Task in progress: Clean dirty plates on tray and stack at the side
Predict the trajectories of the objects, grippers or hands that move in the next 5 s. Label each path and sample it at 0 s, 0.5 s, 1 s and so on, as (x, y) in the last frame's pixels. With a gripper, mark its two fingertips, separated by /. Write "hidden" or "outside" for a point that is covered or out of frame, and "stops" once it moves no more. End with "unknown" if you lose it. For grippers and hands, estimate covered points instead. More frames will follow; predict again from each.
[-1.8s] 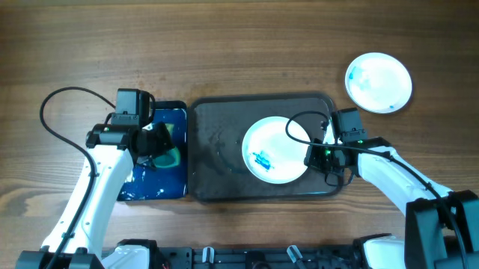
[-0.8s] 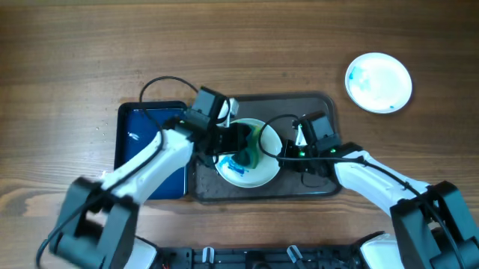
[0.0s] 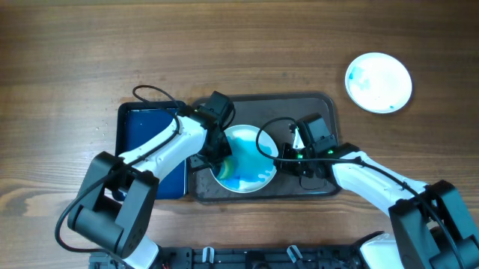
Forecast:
green sponge: (226, 162) (251, 168) (260, 169) (259, 168) (260, 169) (261, 169) (260, 169) (253, 163) (246, 157) (246, 155) (263, 167)
robot's left gripper: (213, 162)/(213, 162) (258, 176)/(258, 176) (245, 150)/(245, 150) (223, 143)/(230, 142) (246, 149)/(254, 153) (253, 162)/(262, 169) (254, 168)/(257, 171) (248, 158)/(248, 158) (229, 145)/(229, 145) (244, 151)/(244, 151) (269, 171)/(269, 171)

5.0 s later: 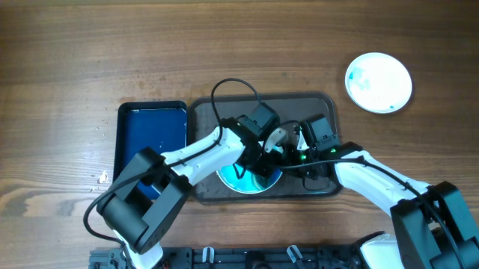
green sponge: (264, 168) (244, 157) (230, 151) (246, 164) (257, 165) (234, 154) (236, 153) (215, 147) (188, 139) (161, 130) (154, 135)
robot's left gripper: (270, 171)/(270, 171) (234, 152)/(234, 152) (223, 152)/(223, 152) (255, 170)/(255, 170) (252, 175)/(252, 175) (230, 158)/(230, 158) (226, 151)/(226, 151) (256, 164)/(256, 164) (246, 129)/(246, 129) (170, 121)/(171, 121) (143, 136)/(148, 134)

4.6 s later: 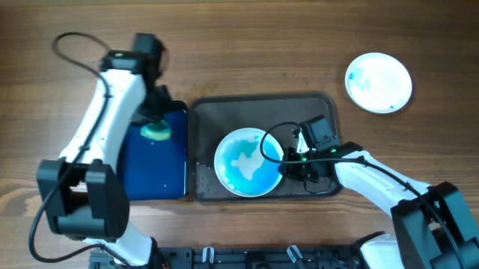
white plate with blue stain: (249, 162) (249, 163) (250, 161) (260, 146) (270, 131) (276, 117) (260, 110) (223, 114) (196, 120) (173, 124) (166, 116)
green sponge: (156, 129) (153, 137) (151, 143) (151, 143) (151, 143) (151, 143) (151, 143) (151, 143) (151, 143) (151, 143) hidden
robot's left gripper: (152, 119)/(152, 119) (140, 138)/(153, 132) (121, 127)/(158, 111) (123, 141)/(160, 124) (123, 140)/(161, 122) (123, 140)/(161, 122) (123, 138)/(161, 121) (104, 128)/(137, 104) (45, 157)/(60, 118) stops
robot's right gripper: (280, 171)/(281, 171) (280, 171)/(281, 171) (278, 160)/(279, 160) (295, 131)/(295, 131) (310, 128)/(311, 128) (312, 113)/(313, 113) (303, 108)/(304, 108) (259, 126)/(259, 126) (211, 125)/(212, 125) (195, 109)/(195, 109) (181, 95)/(181, 95)

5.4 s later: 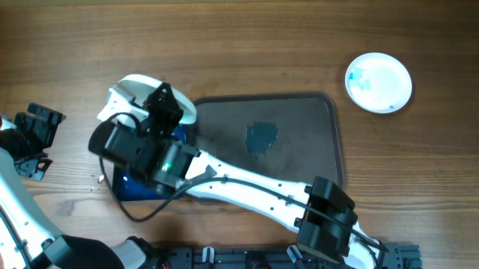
white plate with blue stain: (158, 101) (156, 102) (155, 102) (152, 99) (148, 96) (150, 87) (153, 109) (151, 113) (150, 117) (156, 116) (162, 115)
robot's right gripper: (165, 85)/(165, 84) (159, 88)/(159, 87) (158, 87)/(158, 87) (158, 87)/(158, 87) (156, 82)/(156, 81) (171, 81)/(171, 81) (166, 92)/(167, 92) (171, 94)/(171, 94) (167, 92)/(167, 92) (176, 88)/(176, 87) (184, 91)/(184, 91)

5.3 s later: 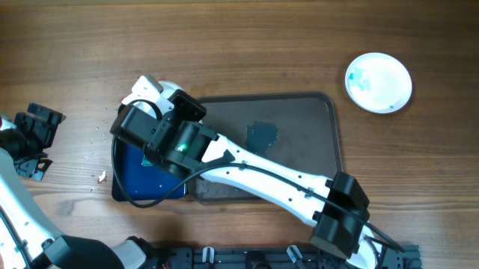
white plate with blue stain: (166, 115) (184, 119) (230, 86) (374, 71) (375, 79) (378, 81) stops
robot's left gripper: (48, 159)/(63, 120) (48, 159)/(63, 119) (48, 159)/(63, 119) (48, 159)/(63, 119) (48, 159)/(63, 119) (48, 159)/(63, 119) (48, 159)/(63, 119) (34, 122)/(56, 91) (20, 85)/(71, 69) (75, 215)/(143, 224) (63, 222)/(128, 236)
robot's right gripper: (182, 93)/(183, 93) (188, 89)/(188, 89) (265, 70)/(265, 70) (418, 83)/(418, 83) (413, 100)/(413, 100) (401, 83)/(416, 96) (396, 40)/(413, 45) (399, 67)/(429, 59) (414, 105)/(458, 92) (406, 116)/(453, 100) (429, 189)/outside

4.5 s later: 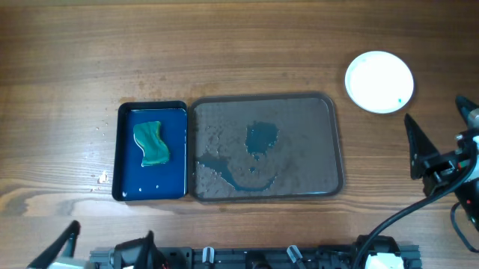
robot's left gripper: (75, 215)/(143, 224) (63, 222)/(128, 236) (62, 224)/(127, 237) (61, 224)/(126, 236) (61, 224)/(126, 236) (35, 172)/(114, 184) (113, 133)/(168, 152) (124, 129)/(170, 143) (126, 146)/(156, 138) stops
robot's right gripper: (406, 116)/(453, 100) (429, 189)/outside (406, 235)/outside (396, 242)/(470, 222) stops

